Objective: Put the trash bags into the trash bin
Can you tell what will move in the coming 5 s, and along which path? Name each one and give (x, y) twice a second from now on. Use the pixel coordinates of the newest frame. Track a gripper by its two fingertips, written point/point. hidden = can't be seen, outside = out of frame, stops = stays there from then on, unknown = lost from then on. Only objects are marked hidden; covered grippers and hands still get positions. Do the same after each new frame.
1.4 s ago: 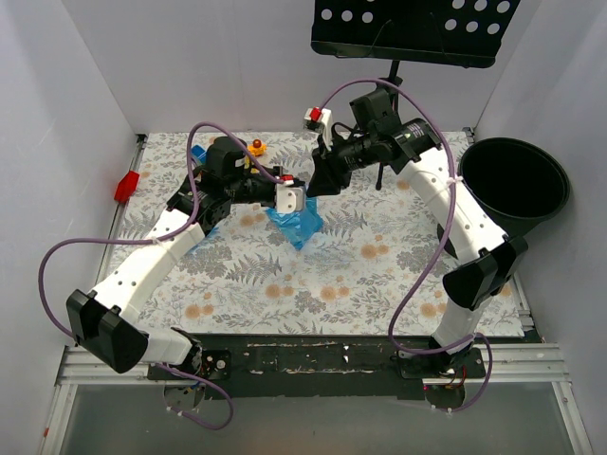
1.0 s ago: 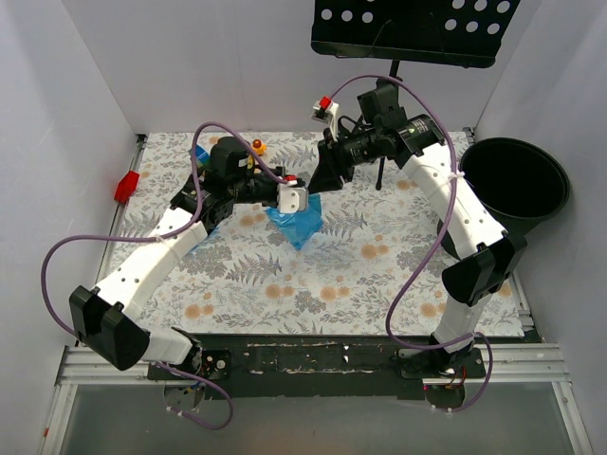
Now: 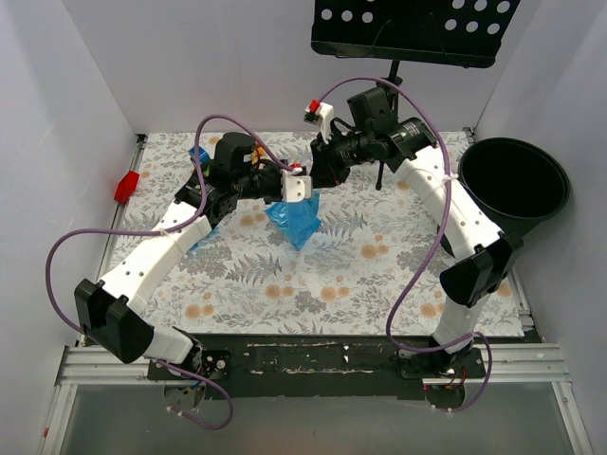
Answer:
robot's right gripper: (305, 186)/(306, 184) (300, 191)/(303, 186) (301, 190)/(302, 187) (304, 187)/(305, 186) (312, 180)/(312, 180) (307, 182)/(309, 180) (312, 181)/(314, 178) (312, 181)/(313, 179) (312, 182)/(313, 180) (309, 175)/(315, 165) (313, 182)/(316, 177)

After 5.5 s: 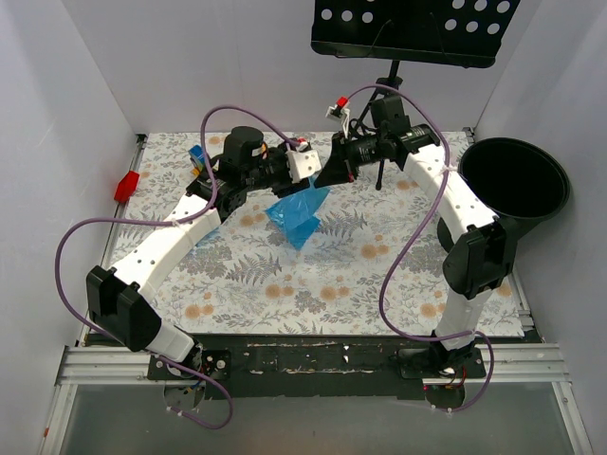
robot's left gripper: (302, 159)/(308, 179) (306, 166)/(312, 180) (321, 173)/(327, 187) (322, 176)/(323, 178) (317, 170)/(318, 172) (320, 173)/(320, 174) (319, 175)/(320, 176) (312, 169)/(313, 170) (317, 172)/(318, 174) stops
robot's right gripper: (314, 183)/(314, 183) (317, 167)/(317, 167) (318, 168)/(318, 168) (318, 169)/(318, 169) (334, 178)/(334, 178) (320, 172)/(321, 168) (314, 169)/(314, 169) (328, 172)/(328, 172) (323, 171)/(325, 166) (313, 171)/(314, 166) (321, 169)/(322, 165)

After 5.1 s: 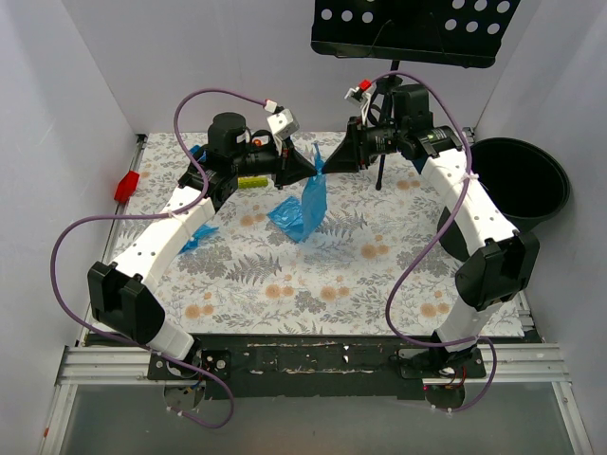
robot's right gripper: (321, 169)/(322, 166) (320, 165)/(320, 165) (333, 166)/(333, 166) (323, 166)/(324, 161) (317, 166)/(317, 166) (317, 166)/(317, 166) (318, 168)/(319, 163) (315, 161)/(317, 156) (315, 158)/(315, 158) (326, 160)/(326, 160) (316, 156)/(319, 151)

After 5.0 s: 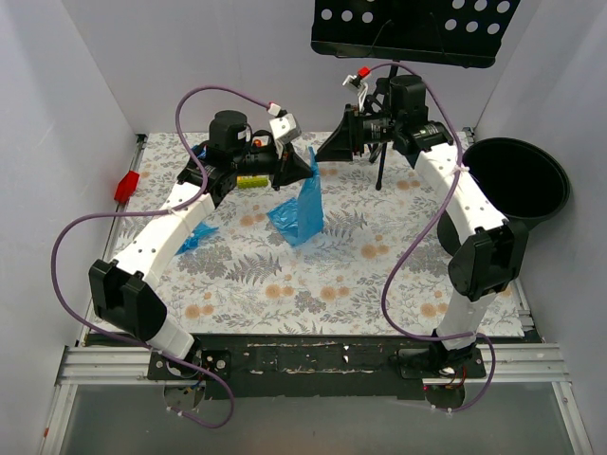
robot's right gripper: (315, 156)/(317, 151) (311, 156)/(312, 154) (318, 155)/(318, 155) (320, 153)/(324, 149) (307, 155)/(309, 152) (308, 154)/(308, 154) (308, 155)/(308, 155) (309, 155)/(309, 155) (328, 153)/(328, 153) (313, 168)/(316, 165) (317, 171)/(317, 171)

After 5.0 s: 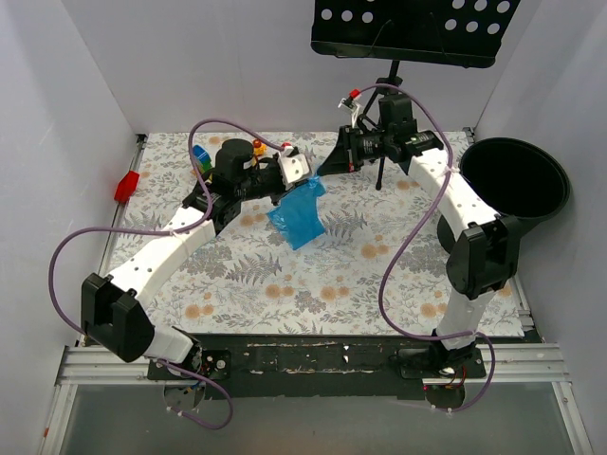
blue plastic trash bag: (300, 212) (306, 208) (309, 211) (310, 211) (310, 210) (308, 208) (309, 204) (310, 205) (311, 206) (314, 202) (317, 197)
robot's left gripper: (307, 179)/(307, 181) (302, 173)/(303, 175) (309, 177)/(310, 179) (310, 176)/(310, 178) (310, 174)/(311, 176) (306, 170)/(307, 173) (307, 168)/(315, 184) (325, 179)/(326, 183) (324, 180)/(325, 182) (321, 176)/(321, 177) (313, 176)/(314, 178)
robot's right gripper: (318, 171)/(318, 171) (341, 178)/(348, 174) (331, 165)/(336, 151) (318, 177)/(320, 166) (317, 178)/(318, 174) (317, 176)/(317, 176) (322, 174)/(322, 174) (324, 177)/(324, 177) (331, 176)/(331, 176) (342, 176)/(342, 176) (362, 171)/(362, 171)

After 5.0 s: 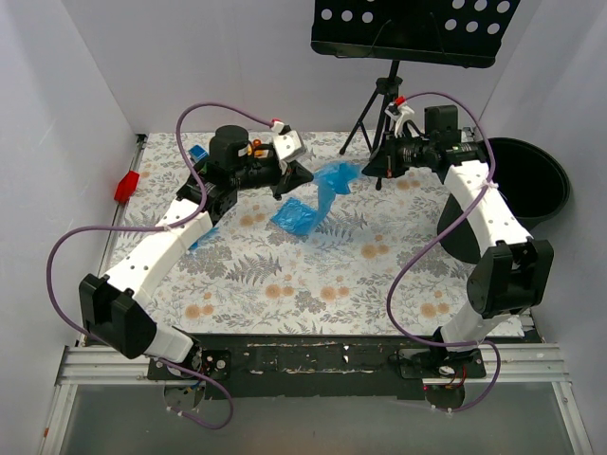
blue plastic trash bag: (317, 197) (321, 189) (320, 193) (318, 192) (319, 190) (320, 189) (321, 191) (321, 193) (314, 203) (311, 191) (310, 179)
robot's left gripper: (313, 176)/(314, 178) (302, 182)/(309, 202) (300, 157)/(317, 180) (310, 152)/(322, 162) (308, 161)/(313, 165) (307, 176)/(315, 183) (295, 164)/(312, 183) (304, 156)/(317, 171) (308, 161)/(309, 162) (307, 134)/(309, 134) (294, 126)/(295, 127)
robot's right gripper: (362, 171)/(362, 171) (353, 137)/(353, 137) (330, 142)/(330, 142) (326, 142)/(326, 142) (327, 143)/(327, 143) (330, 143)/(330, 143) (328, 144)/(328, 144) (326, 146)/(326, 146) (321, 152)/(330, 142) (305, 167)/(324, 153) (333, 183)/(353, 172)

